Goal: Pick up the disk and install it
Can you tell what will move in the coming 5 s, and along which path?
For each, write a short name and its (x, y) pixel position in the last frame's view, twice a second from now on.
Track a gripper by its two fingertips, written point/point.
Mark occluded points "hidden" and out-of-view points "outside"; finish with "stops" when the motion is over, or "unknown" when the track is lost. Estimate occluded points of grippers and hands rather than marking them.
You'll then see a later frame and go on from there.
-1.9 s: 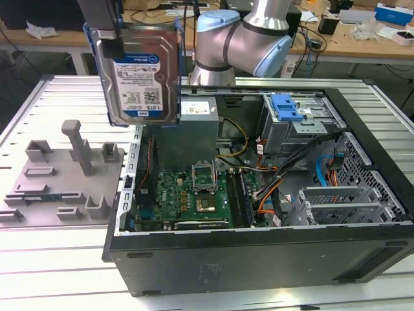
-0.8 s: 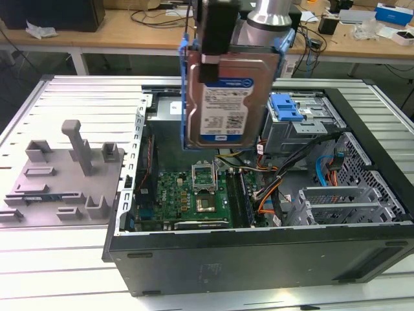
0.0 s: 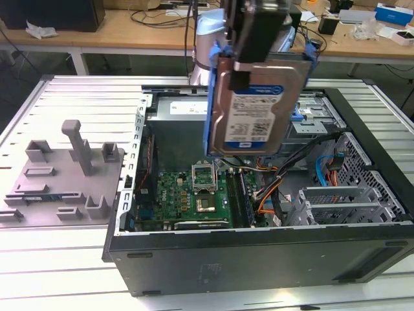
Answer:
hard disk in blue caddy: (256, 105) (264, 107) (273, 110) (282, 112) (287, 113) (288, 114) (289, 114) (289, 114) (290, 116) (293, 118) (295, 121)
gripper: (236, 75)/(240, 87) (264, 81)/(270, 94) (265, 82)/(271, 95) (265, 82)/(271, 95) (265, 82)/(272, 96) (266, 83)/(272, 96) (266, 83)/(272, 96) (266, 83)/(272, 97) (265, 82)/(271, 96) (265, 81)/(271, 96) (268, 87)/(274, 103)

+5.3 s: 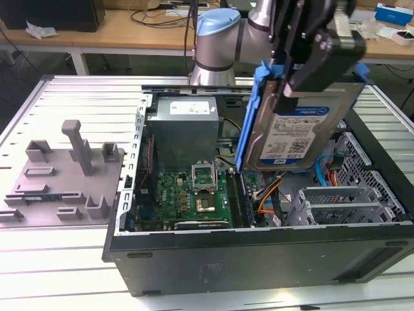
hard disk in blue caddy: (297, 122) (317, 126) (332, 131) (342, 135) (345, 136) (349, 137) (354, 138) (361, 139) (371, 140) (379, 141) (384, 142)
gripper: (276, 92)/(282, 108) (297, 96)/(305, 112) (314, 102)/(323, 118) (322, 105)/(333, 122) (328, 107)/(339, 123) (329, 108)/(339, 124) (335, 109)/(346, 126) (342, 110)/(354, 126) (352, 111)/(364, 128) (361, 112)/(373, 129) (366, 113)/(378, 130)

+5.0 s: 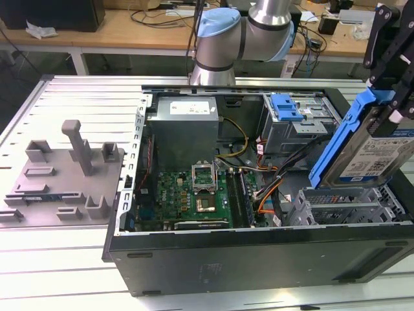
hard disk in blue caddy: (384, 142) (382, 144) (382, 146) (382, 146) (381, 147) (379, 149) (378, 151) (377, 153) (375, 156) (374, 158) (372, 160)
gripper: (366, 113)/(378, 130) (364, 116)/(376, 133) (364, 117)/(376, 134) (364, 118)/(376, 134) (363, 119)/(375, 135) (362, 120)/(374, 137) (361, 123)/(373, 140) (360, 126)/(372, 143) (359, 128)/(370, 145) (359, 130)/(370, 147) (358, 133)/(369, 150)

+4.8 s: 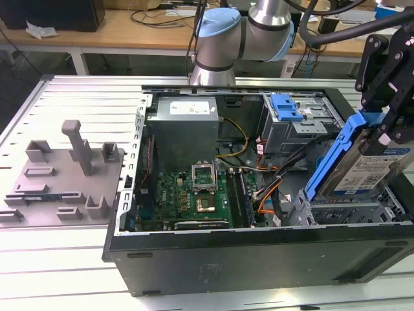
hard disk in blue caddy: (373, 159) (371, 162) (368, 165) (366, 168) (363, 172) (361, 177) (357, 182) (352, 188) (342, 202) (332, 214) (332, 214)
gripper: (358, 132)/(370, 149) (357, 134)/(368, 151) (355, 138)/(365, 155) (352, 142)/(362, 159) (350, 147)/(360, 164) (347, 152)/(357, 169) (345, 158)/(354, 175) (343, 162)/(352, 179) (340, 154)/(357, 186) (339, 152)/(359, 188) (339, 153)/(360, 189)

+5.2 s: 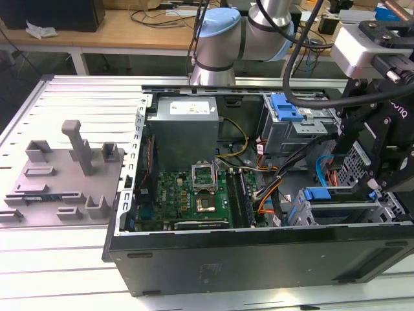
gripper: (339, 153)/(360, 189) (340, 154)/(360, 190) (340, 155)/(361, 191) (337, 150)/(357, 183) (330, 141)/(351, 169) (331, 144)/(346, 159) (324, 129)/(337, 142) (323, 124)/(335, 136) (332, 124)/(344, 135) (338, 125)/(351, 136) (338, 126)/(352, 137)

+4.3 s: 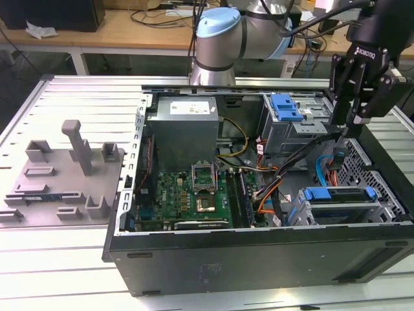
gripper: (337, 124)/(350, 135) (337, 126)/(350, 137) (342, 128)/(354, 139) (343, 130)/(355, 140) (342, 133)/(353, 143) (342, 135)/(352, 144) (344, 135)/(355, 142) (343, 138)/(353, 145) (341, 141)/(351, 148) (339, 143)/(347, 147) (339, 145)/(347, 149)

